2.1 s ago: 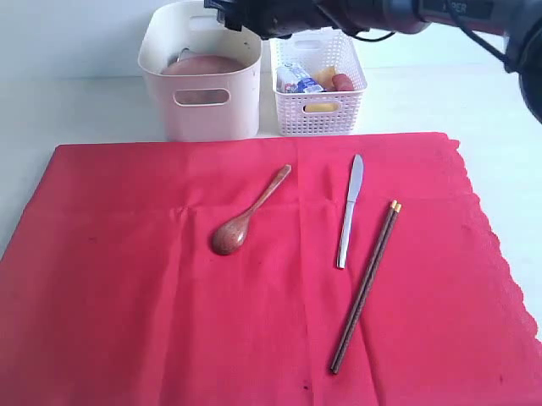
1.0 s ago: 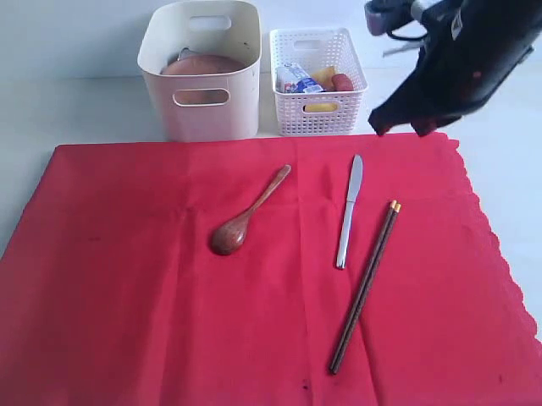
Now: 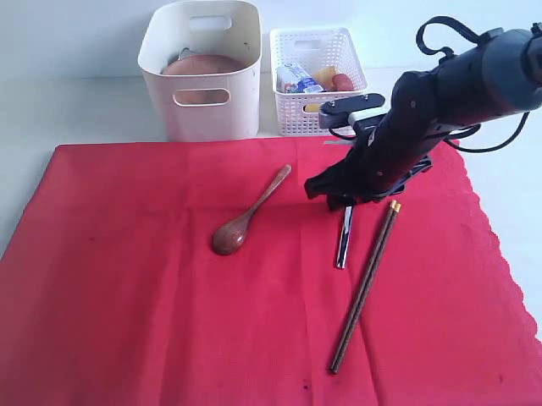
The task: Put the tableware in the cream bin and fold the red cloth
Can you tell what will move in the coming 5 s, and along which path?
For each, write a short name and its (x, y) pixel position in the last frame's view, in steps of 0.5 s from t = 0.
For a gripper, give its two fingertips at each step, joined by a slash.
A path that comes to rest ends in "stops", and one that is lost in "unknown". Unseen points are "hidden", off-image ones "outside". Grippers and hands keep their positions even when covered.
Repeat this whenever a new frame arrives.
silver table knife: (350, 211) (349, 212) (351, 217) (353, 220) (354, 218) (352, 206) (341, 138) (272, 43) (223, 9) (208, 61) (204, 66)
dark wooden chopstick: (362, 286) (362, 286) (364, 287) (375, 291) (391, 297) (439, 312) stops
dark wooden chopstick: (368, 288) (368, 288) (369, 290) (384, 295) (407, 303) (461, 319) (467, 322) stops
robot's right gripper: (328, 206)/(361, 198) (338, 203)/(350, 200) (342, 208)/(353, 205) (332, 209)/(364, 202) (338, 214)/(357, 210) (339, 201)/(348, 199) (326, 128)/(336, 127) (255, 10)/(265, 9) outside outside outside

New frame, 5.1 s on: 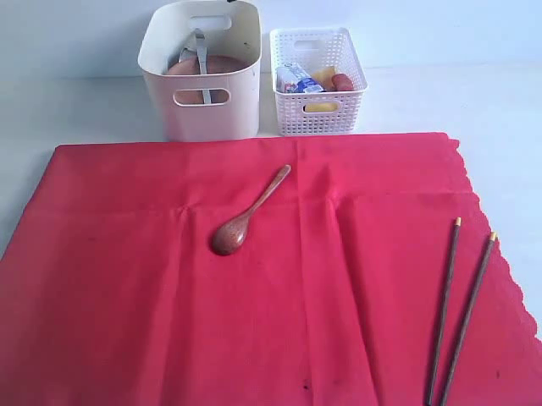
dark wooden chopstick: (443, 313) (443, 313) (443, 313) (443, 313) (443, 313) (447, 308) (453, 268) (463, 276) (465, 299) (466, 307) (466, 308)
dark wooden chopstick: (467, 322) (467, 322) (467, 322) (466, 322) (463, 321) (458, 314) (454, 273) (463, 281) (466, 306) (467, 314) (467, 314)
robot's right gripper: outside (382, 58)/(382, 57) (491, 274)/(488, 252) (490, 325)/(450, 259) (482, 328)/(436, 271) (472, 325)/(443, 285) (447, 283)/(445, 278) (462, 288)/(458, 282) (463, 318)/(443, 281) (469, 306)/(452, 273) (453, 332)/(439, 285)

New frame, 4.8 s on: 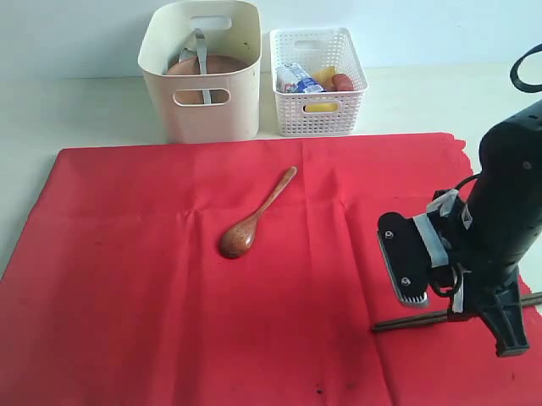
dark wooden chopstick: (466, 308) (466, 308) (468, 309) (480, 293) (400, 107) (252, 0) (203, 11) (199, 17) (166, 49) (152, 62) (152, 63)
dark wooden chopstick: (467, 314) (467, 314) (468, 315) (480, 298) (400, 112) (252, 3) (202, 14) (197, 21) (165, 53) (152, 65) (152, 64)
robot's right gripper: (457, 320)/(443, 285) (454, 351)/(439, 304) (446, 323)/(442, 311) (459, 309)/(455, 296) (376, 128)/(374, 116) outside outside (164, 0)/outside outside outside outside

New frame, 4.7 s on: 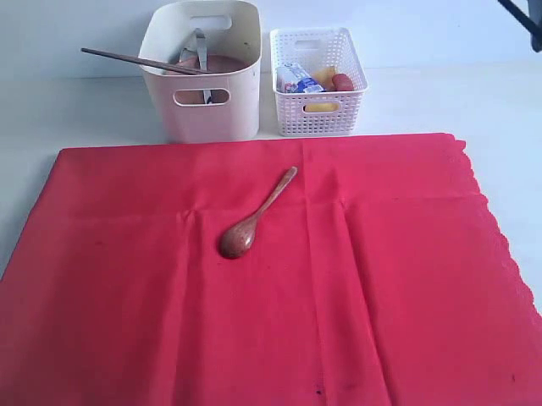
brown wooden spoon: (256, 215) (256, 215) (256, 215) (256, 215) (254, 214) (252, 214) (247, 212) (241, 209) (240, 209) (247, 209) (238, 128)
robot's right gripper: outside outside (275, 41)/(278, 38) (294, 143)/(295, 139) (269, 210)/(267, 179) (263, 220)/(258, 189) (251, 212)/(250, 207) (235, 201)/(235, 201) (228, 202)/(228, 185) (241, 224)/(240, 209) (176, 64)/(180, 56)

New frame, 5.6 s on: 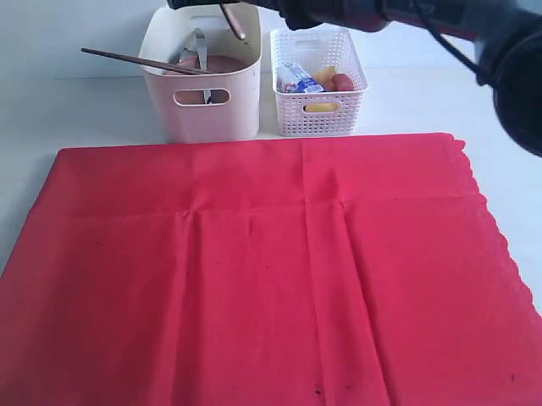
brown wooden spoon: (223, 7) (226, 68) (230, 80) stops
red cloth: (270, 279) (270, 279) (270, 279) (270, 279) (270, 279) (270, 278) (268, 276) (268, 276) (267, 276) (254, 275) (232, 271)
robot's left gripper: outside outside outside outside outside outside (18, 110)/(33, 109) (80, 186)/(134, 187) (99, 191)/(142, 198) (102, 191)/(104, 192) (99, 116)/(102, 116)
robot's right gripper: outside outside outside (281, 15)/(281, 15) (446, 104)/(446, 104) (423, 194)/(424, 194) (417, 185)/(417, 185) (417, 184)/(417, 184) (417, 183)/(417, 183) (411, 185)/(412, 185) (386, 172)/(387, 172)

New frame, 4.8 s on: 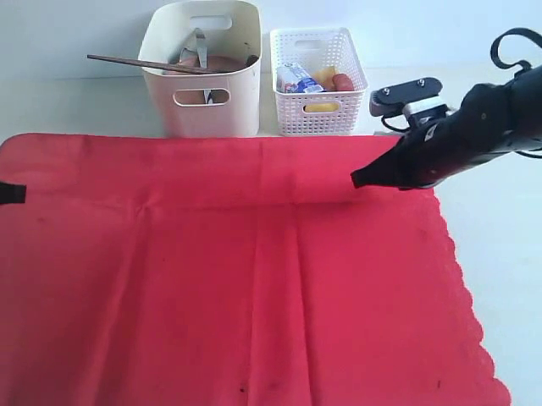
red cloth: (230, 275) (234, 264) (293, 269) (339, 274) (353, 277) (353, 278) (355, 278) (365, 277) (388, 274) (412, 271) (421, 270)
robot's left gripper: (78, 148)/(80, 148) (201, 87)/(204, 88) (380, 150)/(382, 152) (500, 198)/(502, 200) (444, 163)/(501, 231) (340, 254)/(340, 255) (496, 361)/(496, 362) (261, 205)/(261, 205) (120, 151)/(120, 152) stops
robot's right gripper: (387, 178)/(387, 178) (389, 171)/(389, 171) outside outside outside (470, 4)/(471, 4) (468, 5)/(468, 5) (421, 73)/(422, 73) (324, 217)/(324, 217) (461, 220)/(461, 220) (434, 160)/(435, 160)

